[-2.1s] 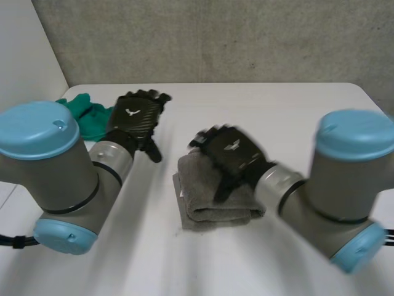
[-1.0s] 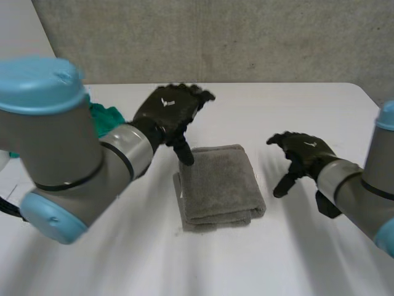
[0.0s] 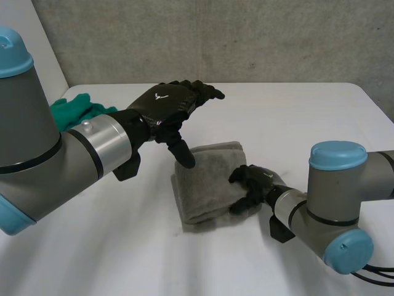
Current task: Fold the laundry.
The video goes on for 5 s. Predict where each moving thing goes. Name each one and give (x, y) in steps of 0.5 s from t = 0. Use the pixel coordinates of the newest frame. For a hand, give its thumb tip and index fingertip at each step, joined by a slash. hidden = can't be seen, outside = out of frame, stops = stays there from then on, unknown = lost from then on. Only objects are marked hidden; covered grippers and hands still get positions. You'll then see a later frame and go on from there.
gray towel: (215, 184) (271, 165) (327, 146) (371, 131) (371, 131) (371, 131) (371, 131) (371, 131) (371, 131) (371, 131) hidden
green towel: (67, 125) (67, 125) (67, 125) (67, 125) (67, 125) (67, 125) (78, 120) (95, 114) (163, 171) (177, 192) (175, 179)
left robot hand: (190, 166)/(223, 97) (191, 171)/(222, 104) (191, 176)/(221, 111) (191, 177)/(220, 113) (128, 122)/(143, 57) (76, 116)/(86, 68) (80, 123)/(92, 89) (101, 106)/(112, 76) (182, 166)/(203, 108) (140, 176)/(165, 123) (112, 160)/(133, 125)
right robot hand: (233, 210)/(230, 180) (288, 187)/(288, 162) (344, 163)/(346, 144) (388, 144)/(392, 129) (311, 90)/(297, 33) (285, 146)/(265, 93) (275, 185)/(251, 133) (287, 186)/(265, 134) (304, 177)/(283, 123) (262, 206)/(234, 153) (225, 196)/(200, 154)

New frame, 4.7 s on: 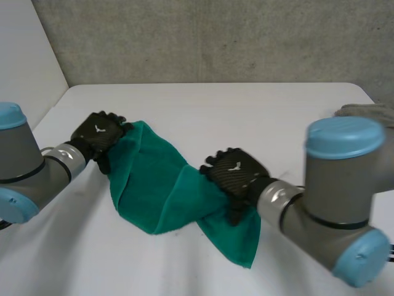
green towel: (179, 192) (173, 170) (182, 84) (217, 200) (220, 208) (222, 211) (224, 213) (226, 218) (226, 215) (226, 170) (210, 137)
left robot hand: (106, 172)/(132, 127) (115, 151)/(133, 124) (98, 63)/(103, 37) (153, 232)/(171, 184) (141, 219)/(172, 177) (135, 209)/(166, 179) (126, 207)/(155, 181) (112, 213)/(138, 184) (108, 208)/(128, 181) (78, 154)/(89, 132) (69, 105)/(74, 87)
right robot hand: (234, 223)/(201, 170) (219, 179)/(199, 143) (252, 65)/(240, 32) (316, 228)/(283, 194) (301, 221)/(264, 179) (291, 215)/(259, 180) (305, 220)/(275, 191) (339, 249)/(302, 211) (348, 250)/(313, 214) (370, 155)/(351, 132) (347, 100)/(333, 79)

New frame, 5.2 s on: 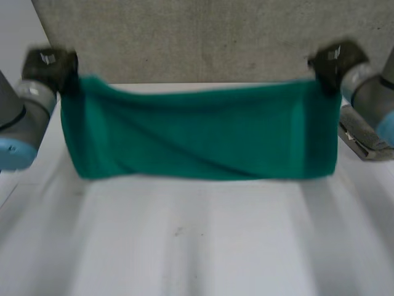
green towel: (201, 130) (183, 37) (197, 141) (213, 180) (212, 179) (211, 176) (216, 177) (236, 178) (229, 179) (211, 184) (203, 186)
left robot hand: (73, 92)/(76, 75) (47, 35)/(48, 15) (81, 152)/(84, 137) (79, 176)/(87, 155) (97, 164)/(104, 136) (109, 169)/(116, 121) (107, 180)/(117, 128) (106, 181)/(117, 127) (110, 175)/(121, 120) (144, 170)/(161, 114) (179, 193)/(200, 140)
right robot hand: (329, 93)/(315, 71) (331, 18)/(326, 2) (313, 161)/(295, 137) (348, 195)/(322, 168) (342, 163)/(323, 131) (336, 162)/(321, 118) (341, 214)/(324, 174) (355, 184)/(338, 156) (251, 155)/(226, 124) (246, 197)/(224, 151) (254, 220)/(234, 176)

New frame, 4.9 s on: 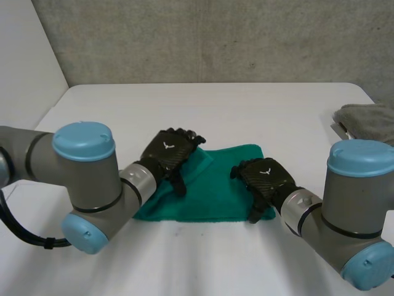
green towel: (203, 186) (204, 186) (207, 187) (213, 190) (218, 192) (213, 192) (201, 194) (196, 199) (195, 199) (193, 199) (190, 194)
left robot hand: (182, 194)/(204, 141) (165, 189)/(181, 137) (158, 184)/(169, 133) (167, 180)/(175, 129) (165, 176)/(173, 123) (143, 170)/(151, 111) (146, 175)/(153, 112) (176, 189)/(188, 126) (171, 179)/(189, 114) (167, 168)/(190, 103) (166, 164)/(190, 99)
right robot hand: (252, 221)/(232, 175) (263, 217)/(244, 180) (273, 218)/(254, 185) (282, 224)/(262, 190) (290, 229)/(268, 194) (247, 231)/(223, 199) (201, 221)/(178, 183) (233, 211)/(214, 157) (228, 225)/(207, 171) (223, 238)/(200, 186) (218, 233)/(196, 185)

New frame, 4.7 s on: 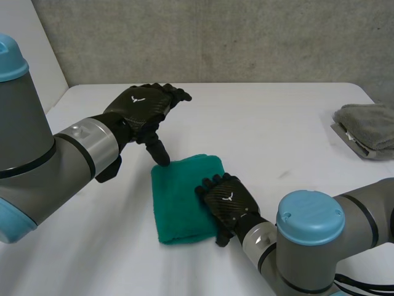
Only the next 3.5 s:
green towel: (192, 199) (189, 191) (193, 184) (237, 173) (309, 149) (350, 126) (374, 121) (378, 124)
left robot hand: (166, 164)/(190, 99) (166, 164)/(190, 99) (167, 164)/(189, 99) (167, 163)/(188, 98) (168, 166)/(189, 102) (169, 169)/(189, 106) (166, 160)/(185, 94) (161, 144)/(178, 73)
right robot hand: (220, 244)/(197, 191) (216, 225)/(195, 181) (220, 206)/(201, 170) (264, 183)/(246, 153) (333, 152)/(314, 125) (370, 119)/(358, 92) outside outside

